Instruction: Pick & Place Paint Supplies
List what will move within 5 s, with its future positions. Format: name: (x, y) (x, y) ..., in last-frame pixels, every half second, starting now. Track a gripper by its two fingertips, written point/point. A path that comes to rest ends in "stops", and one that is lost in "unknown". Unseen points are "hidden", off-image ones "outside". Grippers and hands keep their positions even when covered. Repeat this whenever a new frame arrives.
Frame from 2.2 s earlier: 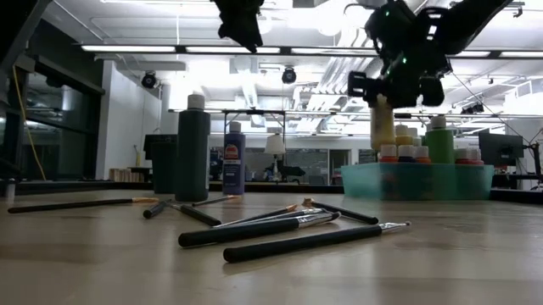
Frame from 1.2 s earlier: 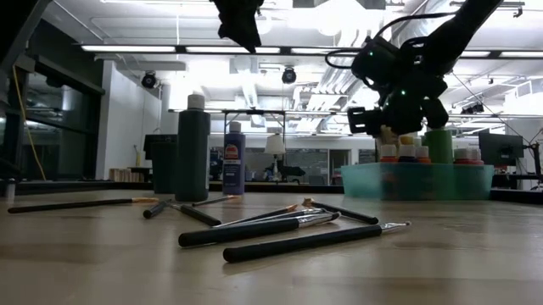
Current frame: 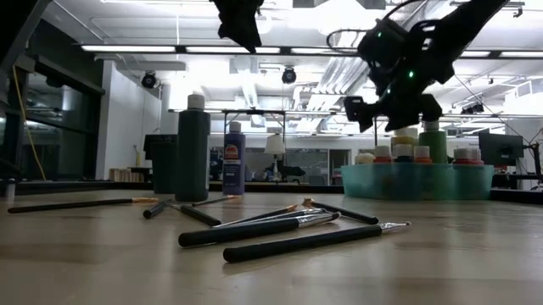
purple paint bottle: (234, 159) (234, 159) (234, 159) (234, 159) (234, 159) (234, 159) (240, 159) (242, 159) (242, 159) (257, 135) (276, 105)
robot's left gripper: (253, 54)/(258, 48) (248, 57)/(253, 51) (225, 99)/(230, 95) (220, 118)/(220, 110) (215, 144)/(214, 138) (220, 164)/(220, 162) (229, 161)/(229, 159) (238, 162)/(236, 158) (246, 160)/(248, 156) (248, 151)/(250, 149) (286, 95)/(286, 92)
robot's right gripper: (360, 131)/(384, 131) (362, 84)/(383, 87) (374, 59)/(394, 63) (371, 59)/(390, 64) (370, 59)/(390, 64) (370, 59)/(390, 64) (370, 59)/(390, 64) (370, 59)/(390, 64) (370, 59)/(390, 64) (362, 56)/(379, 63) (316, 34)/(328, 47)

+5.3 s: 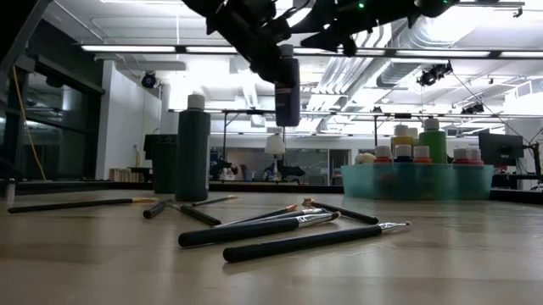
purple paint bottle: (287, 87) (284, 90) (282, 90) (281, 91) (297, 98) (368, 87) (397, 94) (401, 114) (402, 128) (403, 139) (404, 145)
robot's left gripper: (292, 88)/(291, 85) (287, 92)/(286, 88) (288, 91)/(287, 87) (287, 91)/(286, 87) (282, 93)/(283, 89) (272, 90)/(274, 87) stops
robot's right gripper: (289, 32)/(299, 44) (278, 49)/(287, 59) (273, 52)/(281, 61) (274, 53)/(278, 58) (287, 65)/(292, 69) (352, 61)/(360, 62) (389, 58)/(398, 59) (394, 83)/(404, 83) (388, 101)/(398, 101) (393, 113)/(403, 113) (385, 117)/(407, 116)

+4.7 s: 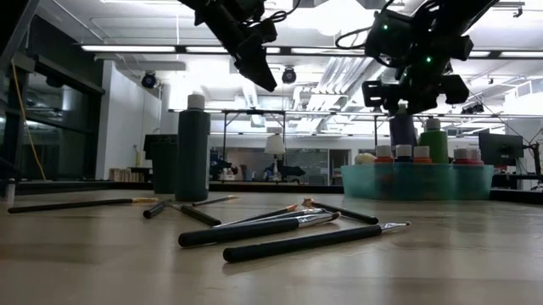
purple paint bottle: (404, 144) (404, 145) (411, 145) (412, 146) (412, 147) (412, 148) (412, 150) (413, 159) stops
robot's left gripper: (271, 90)/(273, 87) (271, 91)/(273, 87) (269, 92)/(271, 88) (268, 93)/(270, 89) (268, 93)/(270, 89) (267, 94)/(269, 89) (266, 94)/(269, 89) (266, 94)/(269, 90) (266, 95)/(268, 90) (260, 93)/(263, 87) (235, 92)/(238, 84)
robot's right gripper: (390, 116)/(403, 115) (384, 116)/(405, 115) (391, 95)/(411, 95) (388, 72)/(407, 74) (366, 94)/(376, 98) (371, 131)/(371, 131) (399, 141)/(399, 141) (408, 145)/(408, 145) (402, 147)/(402, 147) (382, 110)/(382, 110) (352, 30)/(355, 32)

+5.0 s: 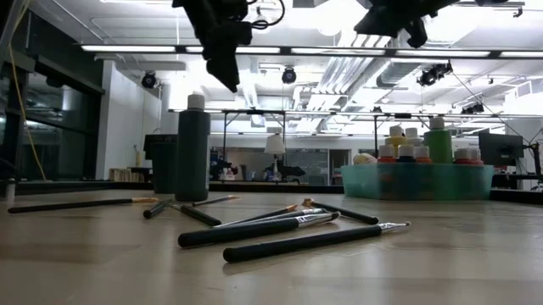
dark green paint bottle: (193, 151) (193, 151) (193, 151) (193, 151) (193, 151) (195, 151) (204, 152) (205, 152) (209, 148) (239, 112) (254, 86)
robot's left gripper: (235, 92)/(238, 84) (213, 102)/(216, 91) (165, 105)/(164, 90) (148, 150)/(141, 137) (172, 171)/(161, 165) (186, 184)/(178, 178) (206, 168)/(201, 158) (214, 155)/(210, 145) (216, 149)/(215, 142) (241, 117)/(242, 108) (258, 88)/(260, 79)
robot's right gripper: (352, 30)/(355, 32) (341, 12)/(352, 30) (359, 2)/(368, 21) (359, 3)/(368, 22) (359, 6)/(367, 23) (358, 7)/(367, 23) (359, 14)/(368, 29) (359, 14)/(368, 29) (359, 14)/(369, 30) (342, 17)/(350, 35) (303, 16)/(310, 34)

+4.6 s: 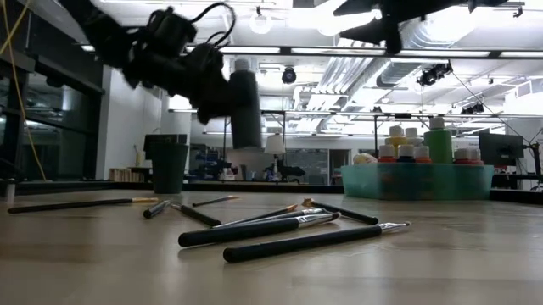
dark green paint bottle: (245, 105) (256, 81) (256, 82) (255, 83) (263, 85) (303, 89) (344, 93) (369, 108) (384, 131) (389, 147) (392, 159)
robot's left gripper: (248, 110)/(249, 100) (259, 85)/(261, 76) (259, 85)/(261, 76) (257, 87)/(259, 78) (257, 87)/(259, 78) (257, 86)/(259, 71) (247, 79)/(252, 66) stops
robot's right gripper: (331, 17)/(339, 36) (298, 12)/(305, 28) (261, 23)/(267, 36) (249, 37)/(255, 49) (250, 45)/(253, 51) (257, 53)/(260, 59) (321, 59)/(325, 62) (362, 82)/(369, 84) (375, 106)/(383, 106) (376, 122)/(384, 123) (384, 135)/(393, 136)

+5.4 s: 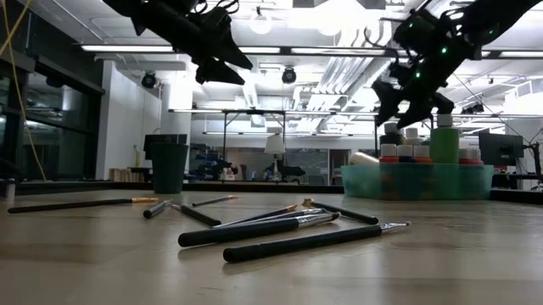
pink paint bottle: hidden hidden hidden hidden hidden hidden hidden hidden (3, 110) (9, 113) (36, 117)
robot's left gripper: (245, 81)/(251, 67) (196, 76)/(193, 51) (87, 79)/(53, 37) (13, 98)/outside (27, 89)/outside (42, 81)/outside outside outside (16, 121)/outside (55, 101)/outside (108, 84)/(32, 50)
robot's right gripper: (377, 127)/(395, 130) (372, 85)/(386, 96) (371, 59)/(379, 73) (371, 39)/(377, 58) (373, 31)/(376, 53) (387, 13)/(382, 39) (390, 12)/(382, 37) (390, 13)/(382, 37) (390, 16)/(384, 42) (386, 20)/(383, 47) (377, 14)/(375, 42)

